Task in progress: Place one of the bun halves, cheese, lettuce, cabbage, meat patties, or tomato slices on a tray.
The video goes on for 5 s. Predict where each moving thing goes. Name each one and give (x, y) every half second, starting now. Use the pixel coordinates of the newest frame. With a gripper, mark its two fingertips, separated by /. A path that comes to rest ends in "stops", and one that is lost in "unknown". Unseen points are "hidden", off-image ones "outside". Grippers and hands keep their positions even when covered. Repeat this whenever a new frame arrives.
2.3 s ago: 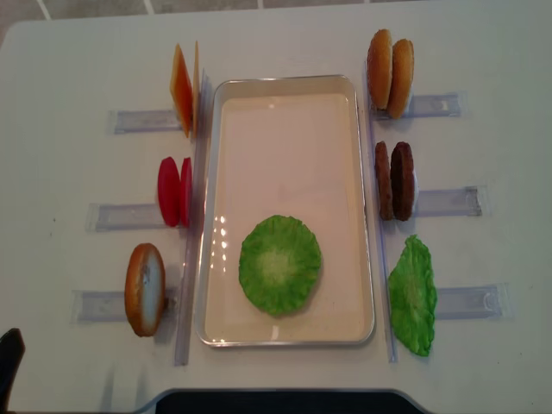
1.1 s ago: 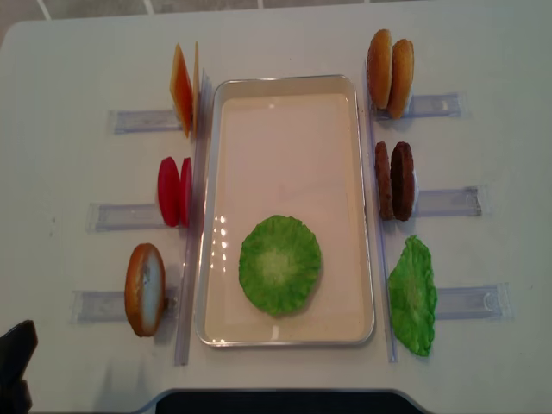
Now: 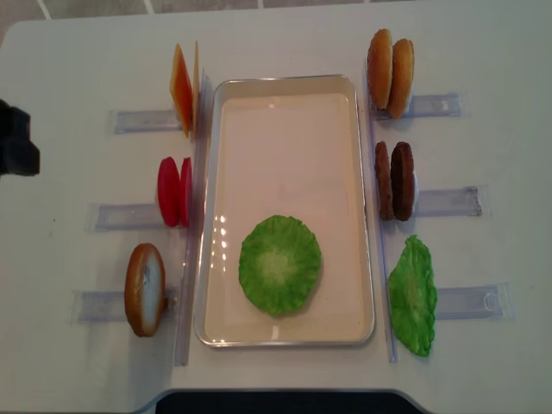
black robot gripper: (17, 173)/(37, 173) (7, 143)/(45, 140) (20, 141)/(56, 138) (20, 141)/(55, 138) (31, 146)/(67, 144) (71, 158)/(107, 157) (119, 171)/(153, 171) (166, 183)/(199, 186) (174, 191)/(206, 194) (182, 194)/(193, 196) (173, 196)/(180, 198)

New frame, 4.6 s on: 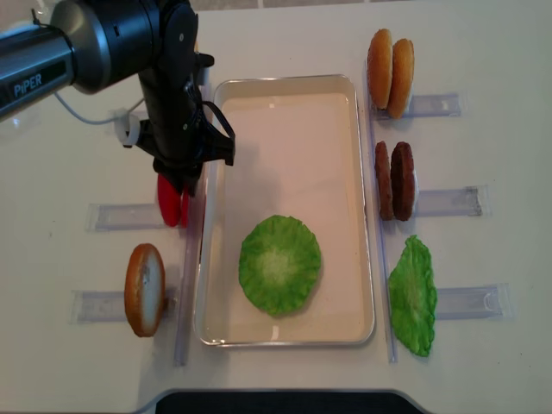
red tomato slice: (185, 192) (180, 194) (179, 188) (178, 182) (177, 175) (209, 177) (256, 173) (275, 207) (282, 235) (288, 247) (290, 257)
black robot gripper: (183, 194)/(191, 196) (172, 196)/(179, 198) (171, 190)/(177, 192) (169, 184)/(175, 187) (168, 175)/(174, 177) (200, 179)/(206, 180) (245, 177)/(251, 175) (260, 210)/(268, 206) (267, 237)/(274, 232) (273, 248)/(281, 244) (275, 256)/(283, 252)

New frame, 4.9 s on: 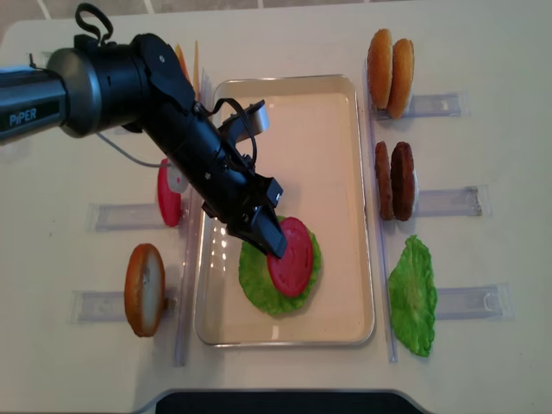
black robot gripper: (275, 256)/(283, 253) (275, 256)/(285, 251) (258, 253)/(284, 250) (218, 218)/(256, 223) (179, 179)/(221, 190) (110, 152)/(155, 157) (45, 139)/(93, 138) (18, 165)/(62, 160) (4, 218)/(39, 209) (0, 296)/(20, 290) (0, 323)/(15, 319)

